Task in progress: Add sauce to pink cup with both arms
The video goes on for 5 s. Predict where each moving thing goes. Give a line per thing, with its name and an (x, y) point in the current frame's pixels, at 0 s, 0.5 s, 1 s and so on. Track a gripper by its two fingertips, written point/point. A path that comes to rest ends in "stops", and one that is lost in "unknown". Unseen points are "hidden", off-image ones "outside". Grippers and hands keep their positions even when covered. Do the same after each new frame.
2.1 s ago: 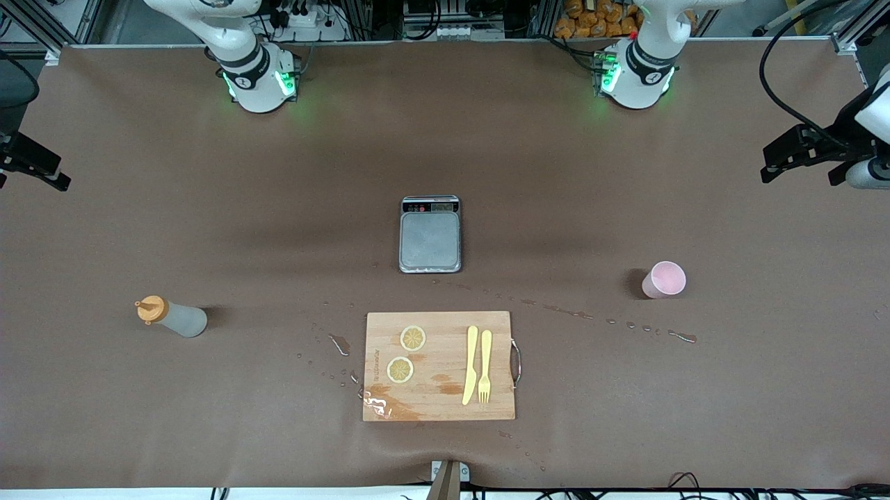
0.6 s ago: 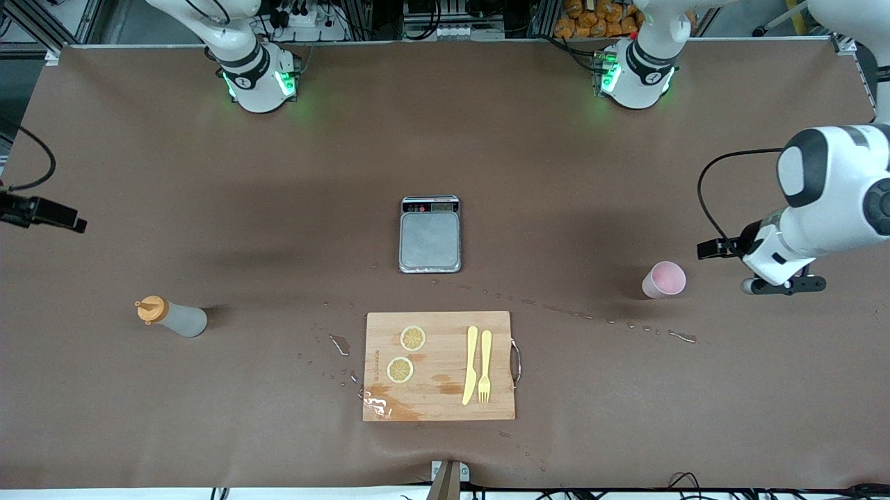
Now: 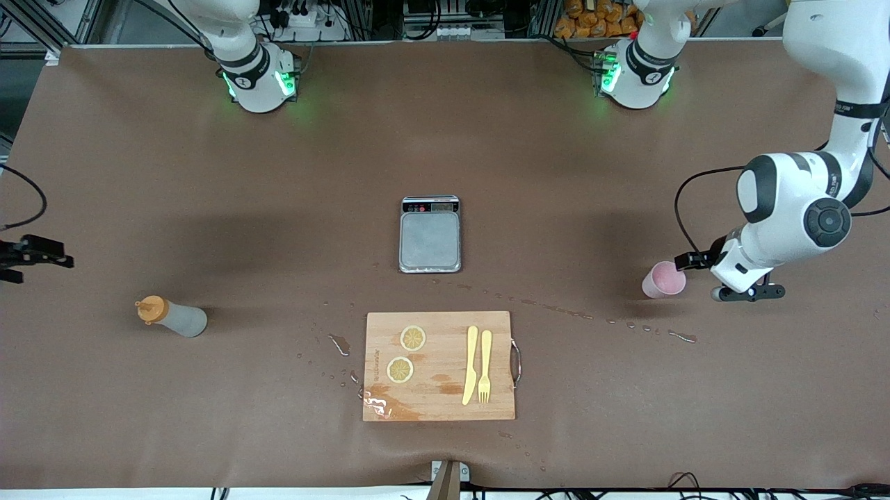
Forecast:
pink cup: (665, 279) (665, 279) (659, 280) (621, 280) (539, 264) (455, 232) (438, 233) (430, 233) stops
robot's left gripper: (679, 267)/(712, 265) (670, 275)/(697, 273) (672, 277)/(676, 277) (640, 284)/(641, 284) (549, 263)/(550, 263) (461, 221)/(462, 221) (445, 226)/(446, 226) (441, 228)/(444, 227) (431, 239)/(460, 233) (537, 244)/(584, 231) (686, 229)/(743, 223)
robot's right gripper: (23, 277)/(70, 263) (65, 286)/(103, 267) (87, 287)/(122, 262) (107, 293)/(136, 263) (124, 301)/(150, 270) (140, 309)/(164, 276) (151, 320)/(174, 287) (161, 329)/(184, 296) (160, 331)/(184, 298) (168, 333)/(190, 302) (164, 337)/(178, 317)

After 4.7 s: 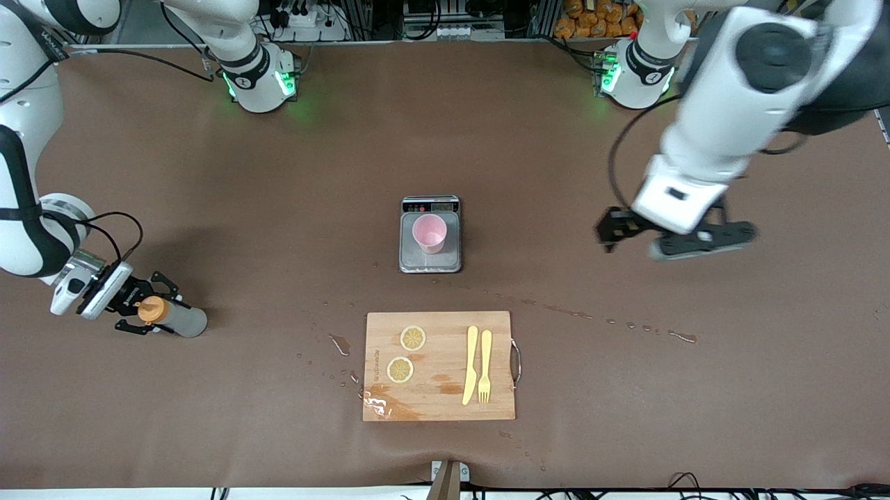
sauce bottle with orange cap: (174, 317) (155, 321) (158, 310) (190, 288) (250, 263) (285, 245) (318, 224) (329, 220) (339, 216) (335, 217) (293, 224)
robot's left gripper: (610, 247)/(662, 238) (709, 214)/(770, 209) (745, 203)/(809, 200) (763, 183)/(828, 181) (754, 180)/(817, 178) (762, 179)/(824, 178) (773, 180)/(835, 178) (766, 189)/(826, 187) (764, 195)/(824, 193) stops
robot's right gripper: (174, 330)/(189, 309) (157, 337)/(170, 317) (158, 319)/(165, 302) (187, 299)/(189, 280) (249, 275)/(250, 256) (293, 253)/(295, 234) (318, 232)/(321, 214) (332, 225)/(332, 208) (335, 226)/(333, 210) (340, 224)/(337, 207) (297, 236)/(300, 219)

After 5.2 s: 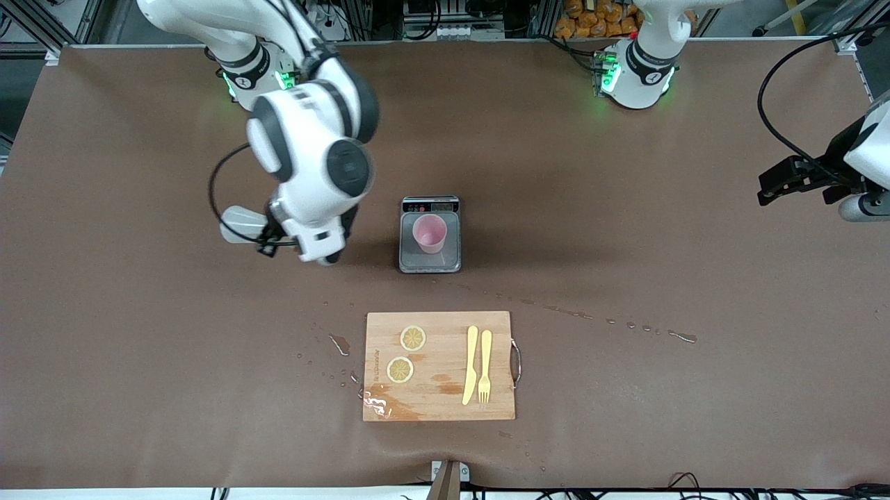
sauce bottle with orange cap: (257, 229) hidden (181, 270) (155, 293) (171, 305) (174, 309) (188, 309) (188, 309) (182, 311) stops
robot's left gripper: (763, 200)/(823, 199) (763, 203)/(823, 201) (762, 203)/(822, 201) (757, 205)/(816, 203) (753, 206)/(811, 204) (750, 206)/(807, 204) (749, 208)/(805, 206) (748, 208)/(805, 206) (748, 208)/(805, 206) (745, 204)/(801, 203) (760, 185)/(818, 183)
robot's right gripper: (260, 240)/(269, 222) (210, 253)/(220, 235) (172, 277)/(181, 258) (145, 306)/(154, 288) (170, 316)/(179, 298) (177, 319)/(184, 302) (194, 319)/(200, 302) (191, 319)/(198, 301) (158, 332)/(174, 295) (107, 322)/(127, 283) (90, 293)/(119, 256)

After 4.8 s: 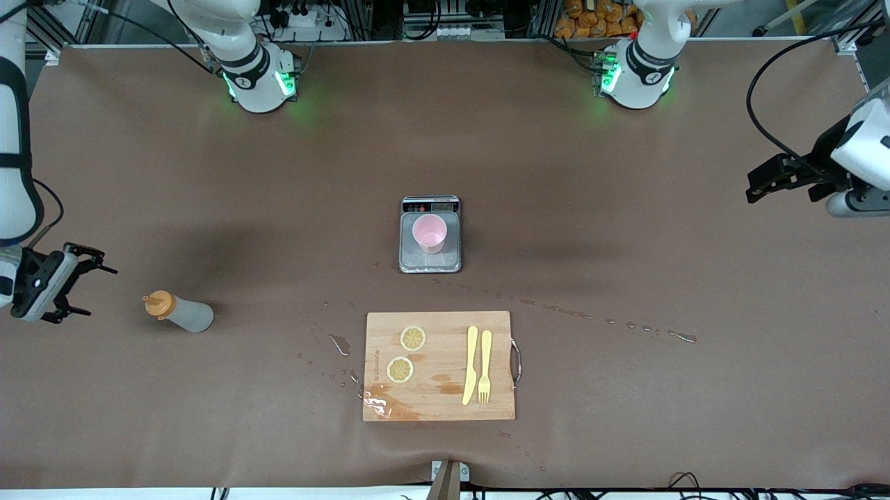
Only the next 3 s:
robot's left gripper: (751, 198)/(808, 196) (763, 180)/(822, 178) (763, 180)/(822, 177) (763, 178)/(822, 175) (773, 168)/(833, 166) (763, 162)/(824, 161) (760, 161)/(822, 160)
robot's right gripper: (88, 309)/(113, 272) (87, 275)/(124, 243) (39, 226)/(86, 206) (40, 189)/(92, 187) (32, 166)/(89, 167) (29, 167)/(86, 168) (21, 167)/(78, 170)

